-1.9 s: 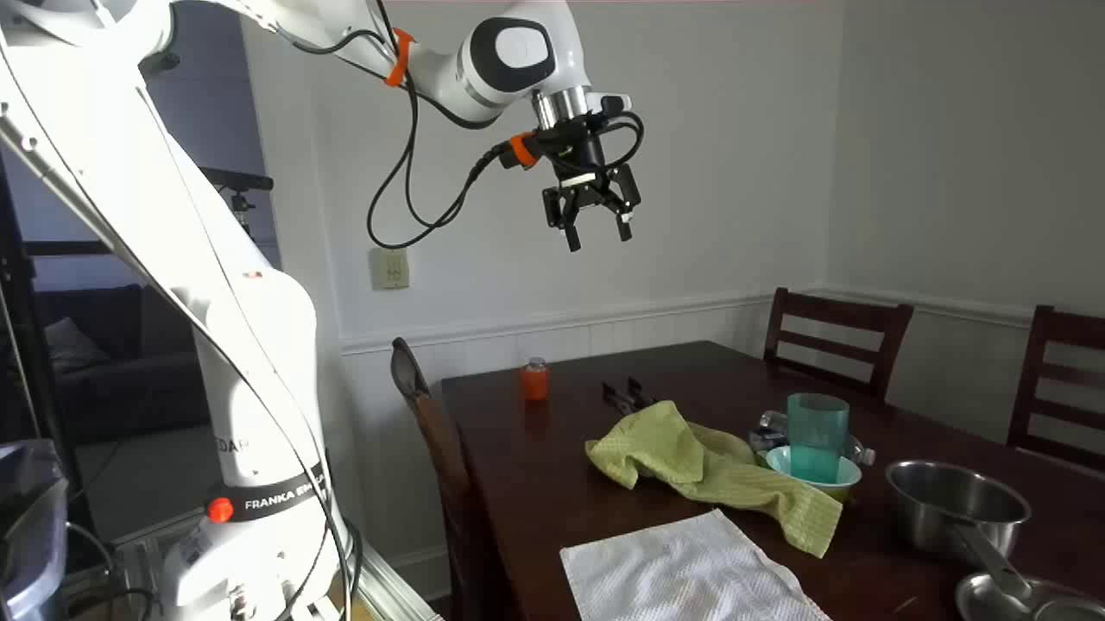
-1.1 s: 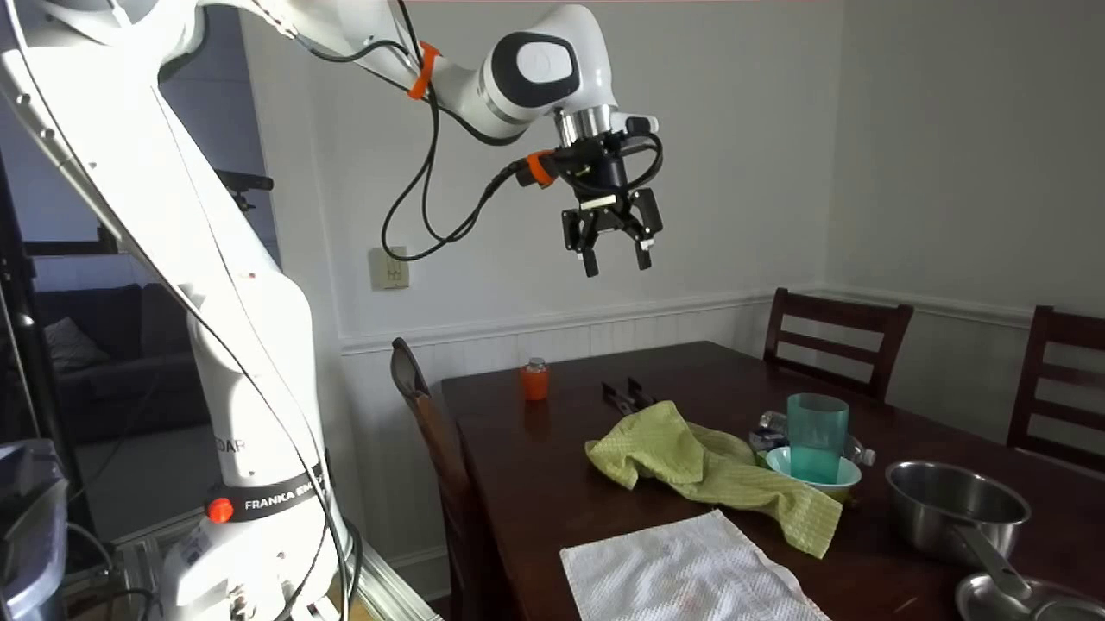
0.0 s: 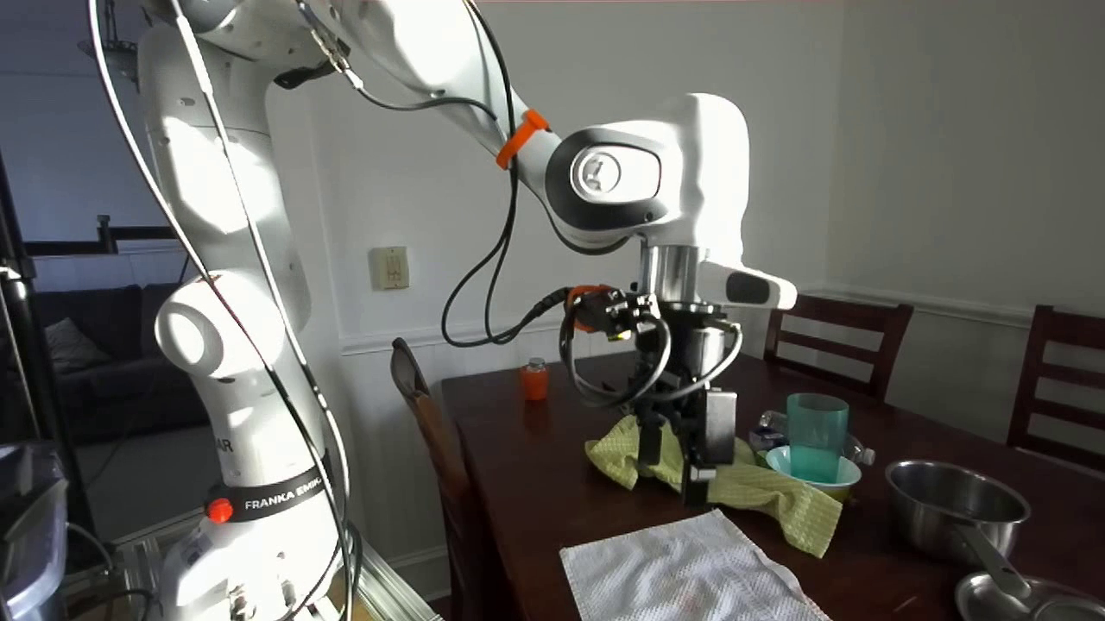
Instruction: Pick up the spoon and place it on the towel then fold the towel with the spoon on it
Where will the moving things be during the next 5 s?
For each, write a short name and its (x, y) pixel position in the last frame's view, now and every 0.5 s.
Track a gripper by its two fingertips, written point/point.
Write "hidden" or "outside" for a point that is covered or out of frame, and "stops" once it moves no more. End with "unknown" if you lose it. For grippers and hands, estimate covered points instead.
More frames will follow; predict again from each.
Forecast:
gripper: (694, 502)/(652, 466) (692, 570)/(658, 515) (686, 581)/(656, 525) outside/(655, 598) outside outside outside outside outside outside outside

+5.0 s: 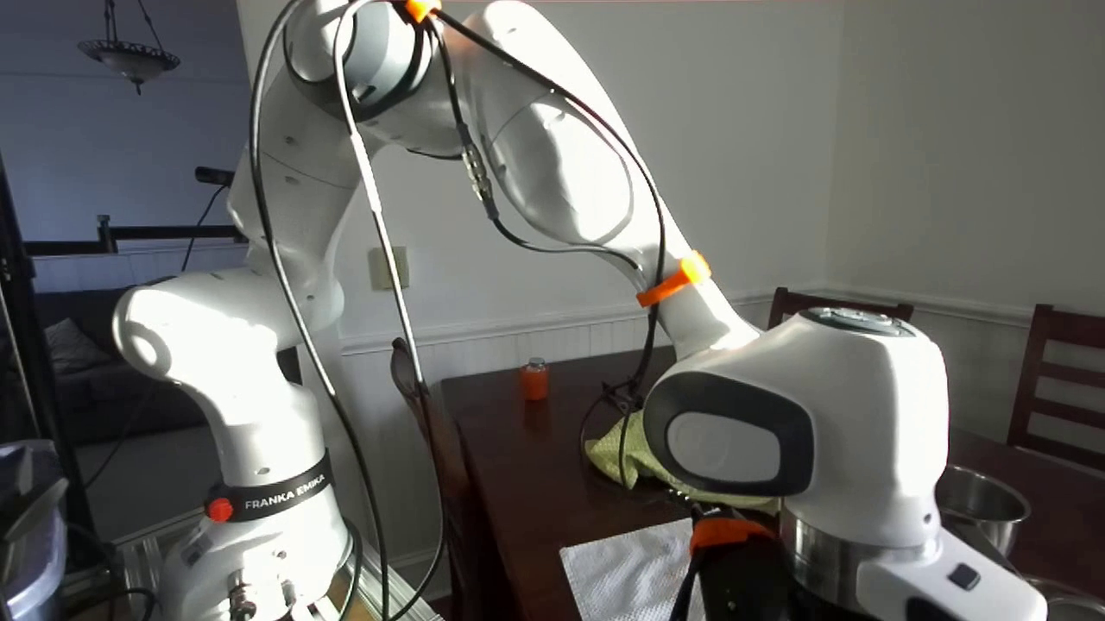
metal spoon: hidden hidden hidden (687, 565) (689, 583) stops
gripper: outside outside (706, 603)/(703, 597) (687, 575)/(684, 570) (689, 590)/(686, 585) (692, 605)/(682, 590) (711, 600)/(680, 557) (707, 595)/(672, 546) (696, 565)/(658, 521) (664, 538)/(630, 500) (652, 539)/(621, 504)

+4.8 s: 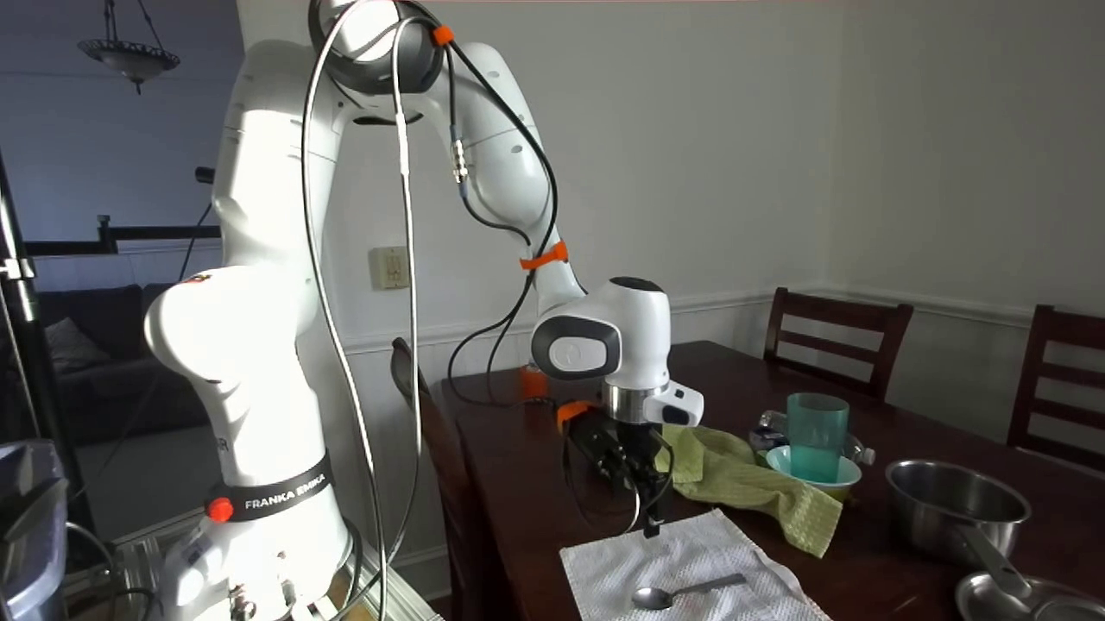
white towel: (687, 588) (687, 588) (687, 588) (692, 589) (698, 589) (704, 591) (713, 596) (722, 601) (732, 607) (745, 615) (757, 619)
gripper: (651, 534)/(619, 498) (653, 542)/(623, 509) (651, 551)/(625, 523) (646, 551)/(635, 538) (665, 558)/(664, 556) (690, 548)/(688, 546) (703, 577)/(701, 574) (708, 619)/(707, 617) outside outside outside

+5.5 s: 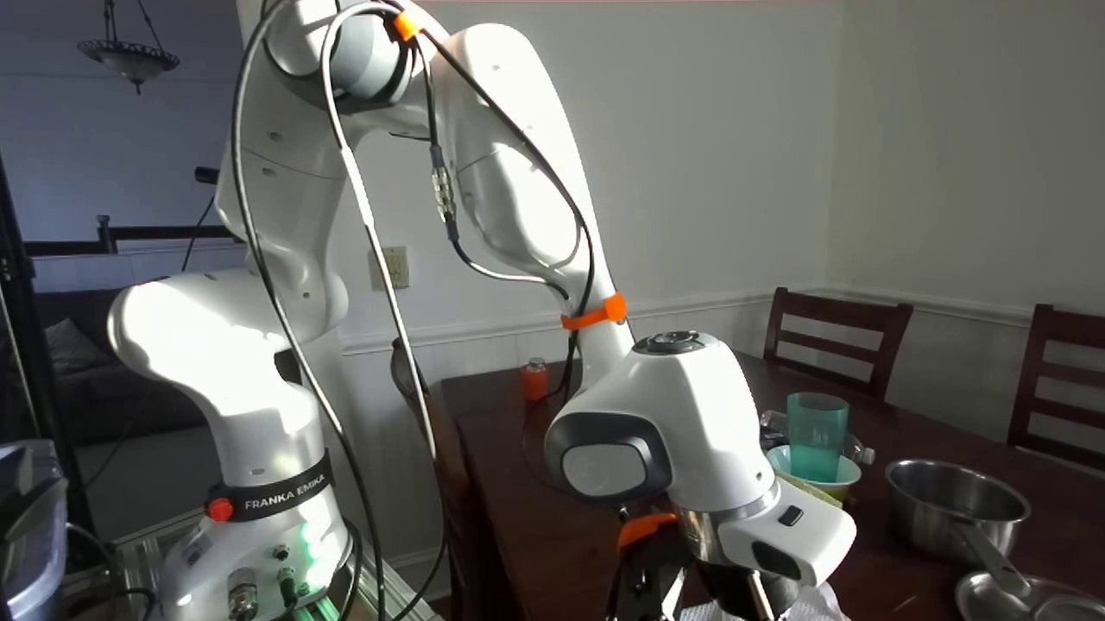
white towel: (765, 619) hidden hidden hidden hidden hidden (799, 619) (795, 618) (788, 614) (781, 609) (765, 605)
gripper: outside outside outside outside outside outside outside outside outside (765, 603)/(760, 598) (735, 595)/(722, 582)

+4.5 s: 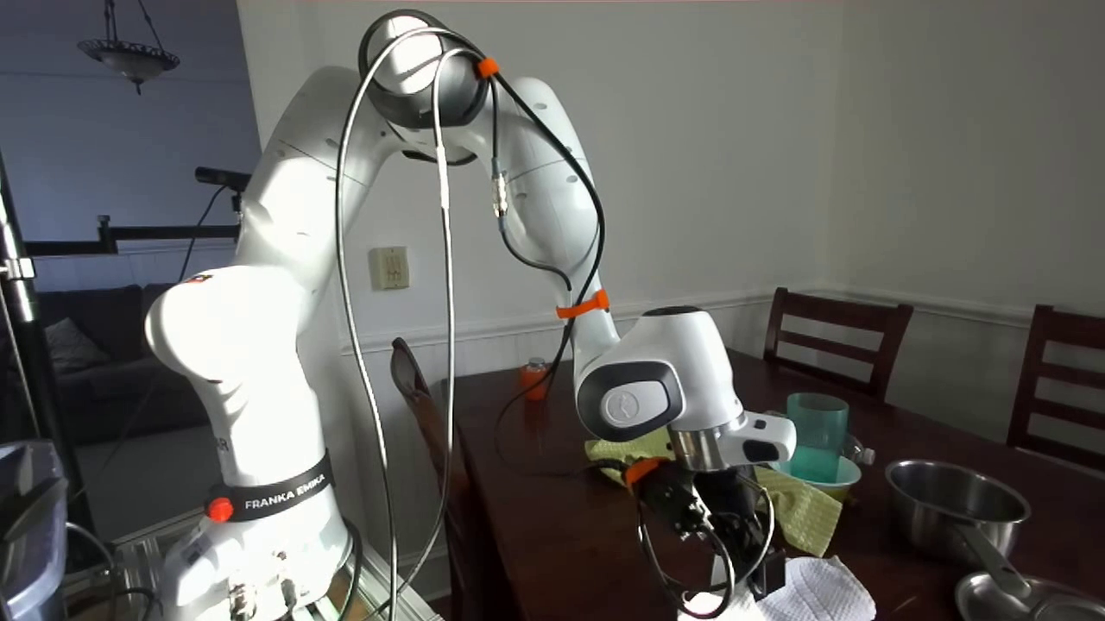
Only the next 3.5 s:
white towel: (780, 609) (764, 605) (748, 601) (735, 599) stops
gripper: (762, 602)/(757, 597) (735, 595)/(720, 580) (731, 589)/(700, 549) (712, 590)/(689, 541) (705, 581)/(691, 534) (740, 580)/(719, 534) (756, 562)/(722, 515) (766, 519)/(725, 472)

